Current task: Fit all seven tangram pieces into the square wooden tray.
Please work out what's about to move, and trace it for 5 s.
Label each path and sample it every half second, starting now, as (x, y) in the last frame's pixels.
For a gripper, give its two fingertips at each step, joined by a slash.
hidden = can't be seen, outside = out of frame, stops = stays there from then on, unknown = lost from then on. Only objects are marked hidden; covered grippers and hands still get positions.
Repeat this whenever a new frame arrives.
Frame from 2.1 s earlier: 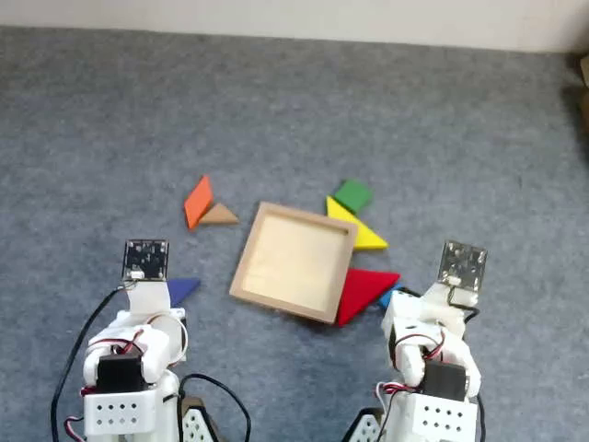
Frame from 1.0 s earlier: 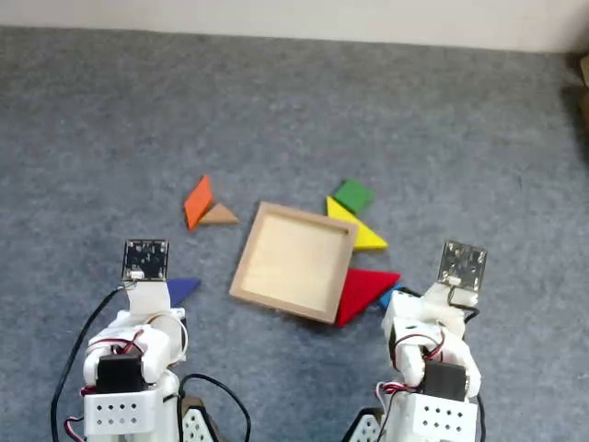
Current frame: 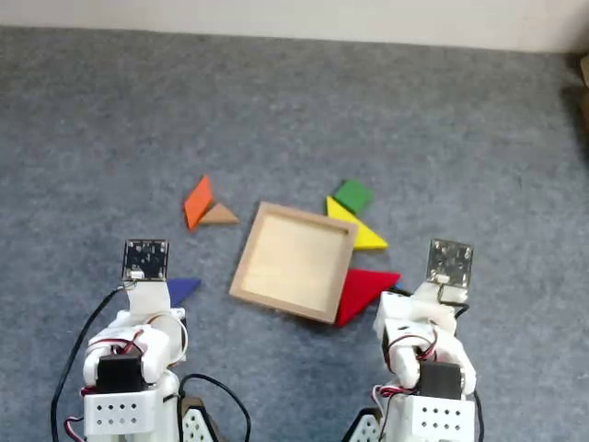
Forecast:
square wooden tray: (294, 262) (294, 262) (294, 262) (294, 262) (294, 262) (293, 262) (288, 260) (275, 262) stops
right gripper: (403, 318)/(413, 320) (406, 319)/(416, 320) (414, 287)/(424, 289) (388, 260)/(398, 261) (355, 259)/(366, 258) (355, 250)/(365, 249) (348, 249)/(359, 248) (340, 248)/(350, 247) (355, 241)/(366, 239) (354, 258)/(366, 257) (343, 262)/(365, 263)

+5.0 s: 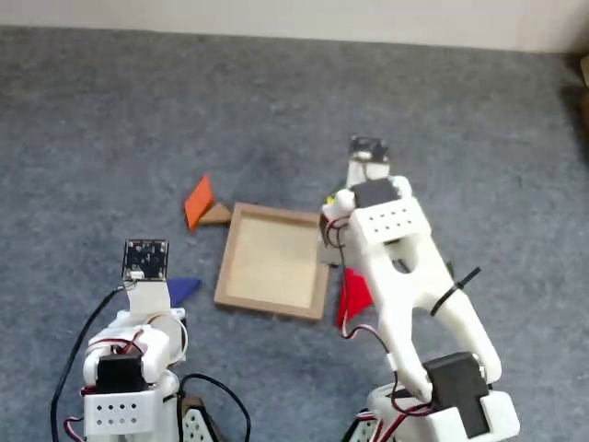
right gripper: (343, 262)/(365, 263) (341, 265)/(369, 273) (339, 268)/(372, 283) (338, 270)/(375, 289) (338, 271)/(376, 294) stops

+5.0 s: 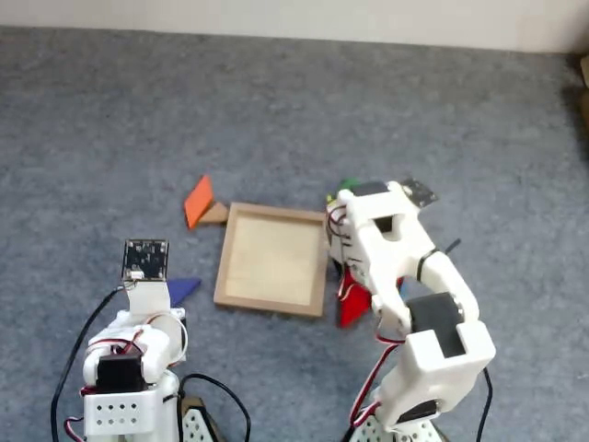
large red triangle: (364, 290) (378, 266) (380, 261) (379, 261) (379, 263) (378, 264) (374, 266) (369, 268) (367, 274) stops
right gripper: (346, 271)/(379, 294) (357, 252)/(391, 269) (360, 249)/(396, 260) (361, 251)/(398, 257) (362, 261)/(402, 265) (360, 265)/(402, 267) (354, 261)/(397, 261) (348, 257)/(392, 255) (347, 274)/(391, 273) (345, 284)/(387, 280) (346, 278)/(387, 275)

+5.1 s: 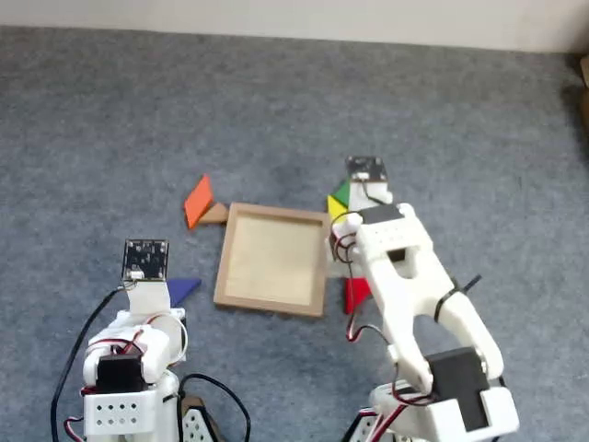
square wooden tray: (273, 260) (273, 260) (273, 260) (273, 260) (273, 260) (273, 260) (273, 260) (273, 260) (272, 260) (266, 265) (262, 269)
large red triangle: (364, 275) (364, 275) (364, 275) (364, 275) (363, 275) (362, 276) (358, 276) (358, 263) (355, 250) (336, 237) (313, 242)
large yellow triangle: (350, 229) (350, 229) (350, 229) (350, 229) (350, 229) (350, 229) hidden (349, 226) (348, 218) (348, 213) (348, 213)
right gripper: (346, 277)/(387, 274) (346, 284)/(385, 275) (346, 287)/(383, 276) (347, 287)/(381, 275) (345, 277)/(379, 264) (341, 281)/(376, 267) (339, 292)/(373, 274) (346, 281)/(373, 261) (346, 268)/(371, 250) (327, 256)/(351, 239) (302, 260)/(327, 241)

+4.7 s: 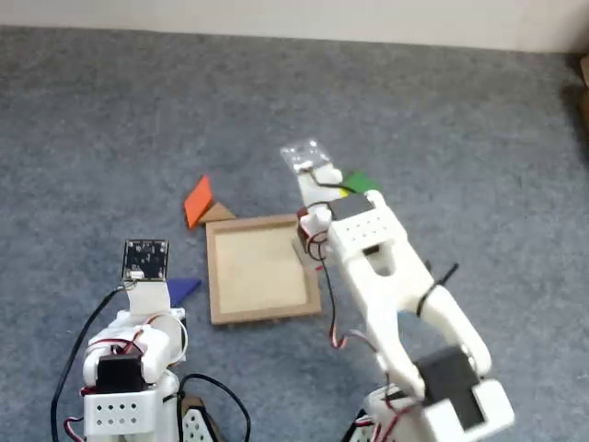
square wooden tray: (262, 269) (262, 269) (262, 269) (262, 269) (262, 269) (262, 269) (262, 269) (262, 269) (253, 273) (242, 278) (248, 277)
large red triangle: (325, 233) (304, 248) (290, 257) (278, 260) (267, 264) (261, 268) (256, 271) (247, 269) (232, 278) (216, 285) (221, 284)
dark blue triangle: (176, 289) (176, 289) (176, 289) (176, 289) (176, 289) (176, 289) (176, 289) (176, 289) (172, 290) (166, 291) (163, 291)
right gripper: (315, 251)/(340, 234) (294, 265)/(318, 246) (284, 268)/(307, 249) (281, 264)/(304, 247) (278, 260)/(301, 245) (271, 273)/(288, 261) (263, 289)/(273, 282) (267, 271)/(276, 265) (258, 271)/(267, 265) (240, 280)/(249, 273) (243, 279)/(253, 273)

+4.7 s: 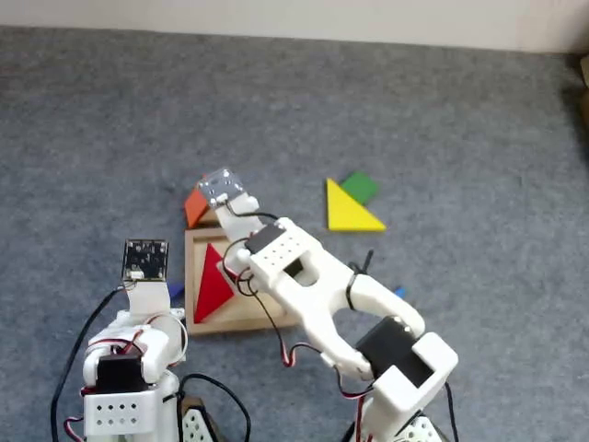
square wooden tray: (238, 280) (255, 275) (271, 271) (281, 268) stops
large red triangle: (212, 286) (227, 282) (243, 277) (252, 274) stops
large yellow triangle: (348, 213) (348, 213) (348, 213) (348, 213) (348, 213) (348, 213) (348, 213) (348, 213) (350, 218) (353, 227) (357, 236)
right gripper: (236, 280)/(245, 274) (249, 279)/(258, 273) (262, 278)/(271, 272) (280, 268)/(289, 262) (305, 244)/(315, 239) (330, 220)/(341, 216) (340, 205)/(351, 202) (346, 214)/(357, 210) (354, 223)/(365, 219) (359, 227)/(370, 223) (364, 232)/(374, 228)

